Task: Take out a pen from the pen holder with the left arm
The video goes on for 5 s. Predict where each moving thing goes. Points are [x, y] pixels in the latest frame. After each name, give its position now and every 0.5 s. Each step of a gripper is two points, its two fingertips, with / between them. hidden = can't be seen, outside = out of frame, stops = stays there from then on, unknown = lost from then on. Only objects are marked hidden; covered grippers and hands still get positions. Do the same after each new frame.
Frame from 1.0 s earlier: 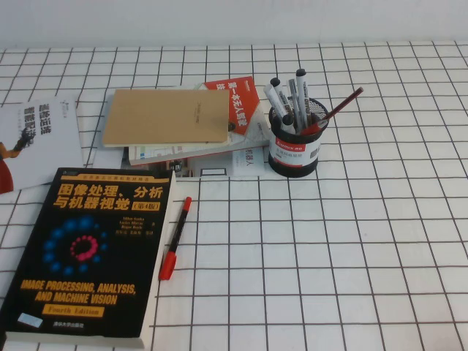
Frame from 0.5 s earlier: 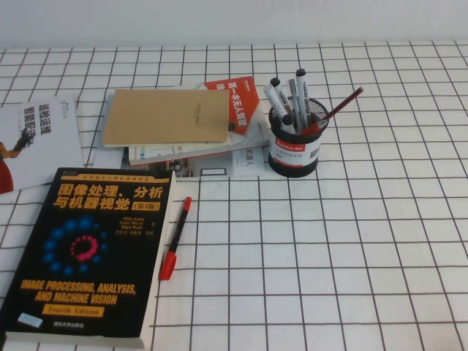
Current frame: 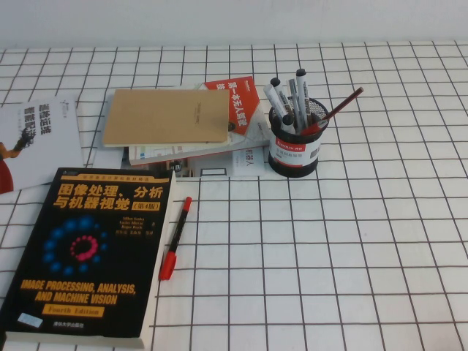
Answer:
white marker with black cap: [290, 133] [290, 133] [290, 133] [290, 133] [290, 133] [290, 133] [290, 133] [290, 133] [295, 123] [293, 83] [258, 86]
black robot gripper: outside outside outside outside [177, 122]/[175, 111] [238, 138]/[227, 113] [289, 147]/[271, 112] [306, 128]/[289, 99] [302, 109]/[295, 98] [307, 64]/[298, 50] [272, 59]/[263, 46]

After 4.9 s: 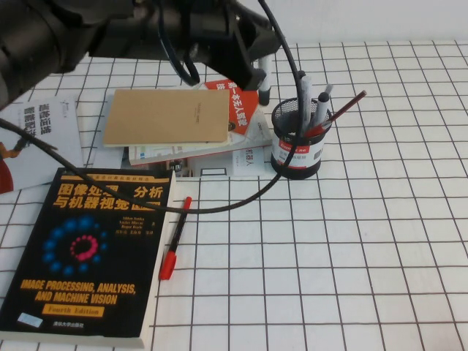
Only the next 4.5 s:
white marker with black cap: [265, 69] [231, 152] [197, 235] [195, 237] [194, 239] stops
black robot gripper: [279, 44]/[271, 29] [245, 122]/[234, 113] [212, 200]/[197, 196] [203, 168]/[185, 164] [195, 136]/[174, 132] [186, 105]/[162, 100] [121, 174]/[108, 168] [57, 243]/[54, 235] outside outside

